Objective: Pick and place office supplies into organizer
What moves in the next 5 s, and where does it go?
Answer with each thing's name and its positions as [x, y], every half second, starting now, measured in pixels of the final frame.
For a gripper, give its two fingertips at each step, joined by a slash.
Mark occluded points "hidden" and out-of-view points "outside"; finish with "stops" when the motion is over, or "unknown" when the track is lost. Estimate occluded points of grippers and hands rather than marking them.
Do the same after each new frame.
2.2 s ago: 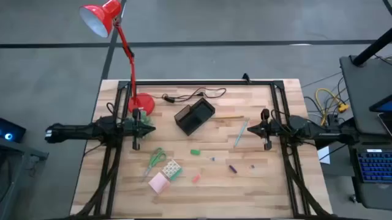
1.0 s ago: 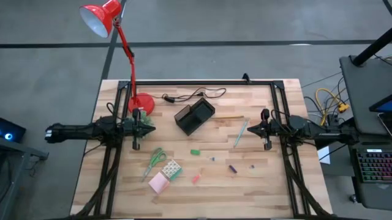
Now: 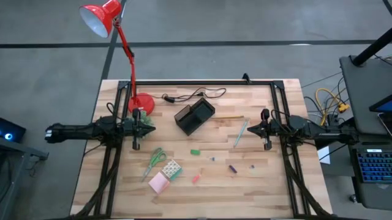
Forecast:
robot's left gripper: [156, 129]/[156, 130] [156, 130]/[156, 130] [156, 130]/[156, 130] [156, 129]/[156, 130] [156, 129]/[156, 129] [155, 123]/[155, 123] [158, 119]/[159, 125] stops
robot's right gripper: [247, 129]/[247, 129] [247, 129]/[247, 129] [247, 129]/[247, 129] [247, 129]/[247, 129] [248, 127]/[248, 127] [249, 126]/[249, 123] [248, 120]/[250, 112] [238, 114]/[240, 106] [231, 115]/[232, 107] stops

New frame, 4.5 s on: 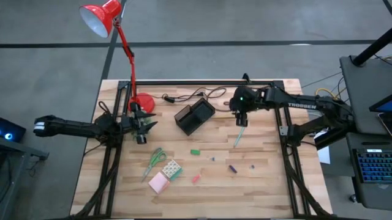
robot's right gripper: [233, 113]/[233, 106] [232, 113]/[232, 107] [228, 115]/[228, 109] [228, 118]/[227, 112] [228, 120]/[227, 114] [227, 121]/[226, 115] [227, 120]/[226, 114] [227, 120]/[227, 115] [228, 119]/[228, 117] stops

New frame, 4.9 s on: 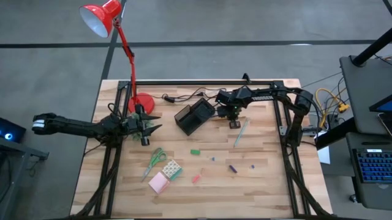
yellow pencil: [228, 117] [225, 118] [221, 118] [215, 117] [203, 111] [199, 111] [197, 110] [195, 110] [194, 110] [192, 108] [187, 101]
robot's right gripper: [229, 118]/[229, 118] [231, 119]/[231, 119] [229, 121]/[229, 121] [214, 118]/[214, 118] [200, 109]/[200, 109] [191, 103]/[191, 103] [186, 103]/[186, 103] [186, 104]/[186, 104] [188, 104]/[188, 104] [188, 104]/[188, 104] [185, 98]/[185, 98]

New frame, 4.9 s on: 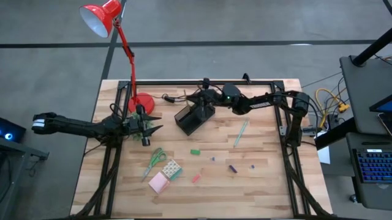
yellow pencil: [187, 100] [187, 103] [187, 106] [187, 108] [185, 109] [185, 109] [185, 109] [181, 116] stops
robot's right gripper: [186, 97]/[186, 97] [182, 98]/[182, 98] [185, 102]/[185, 102] [185, 106]/[185, 106] [185, 108]/[185, 108] [185, 108]/[185, 108] [184, 108]/[184, 108] [184, 109]/[185, 106] [184, 109]/[185, 107] [184, 108]/[184, 105] [195, 115]/[194, 109]

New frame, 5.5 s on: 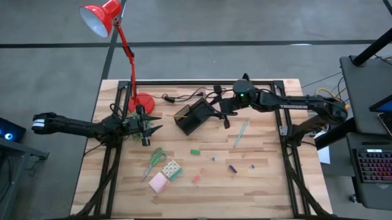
robot's right gripper: [204, 115]/[203, 109] [213, 117]/[210, 112] [220, 125]/[216, 120] [232, 131]/[229, 126] [241, 136]/[238, 132] [241, 134]/[238, 130] [241, 135]/[238, 131] [241, 135]/[237, 131] [240, 136]/[236, 132] stops

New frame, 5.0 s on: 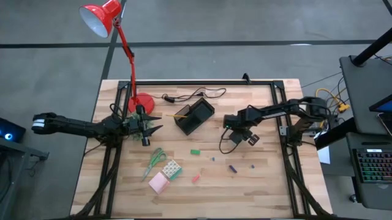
robot's right gripper: [242, 137]/[238, 134] [241, 139]/[238, 136] [241, 139]/[238, 137] [239, 138]/[239, 137] [239, 137]/[239, 137] [238, 137]/[238, 136] [238, 137]/[238, 136] [234, 135]/[233, 135] [222, 133]/[222, 133] [212, 135]/[211, 135] [198, 130]/[198, 130]

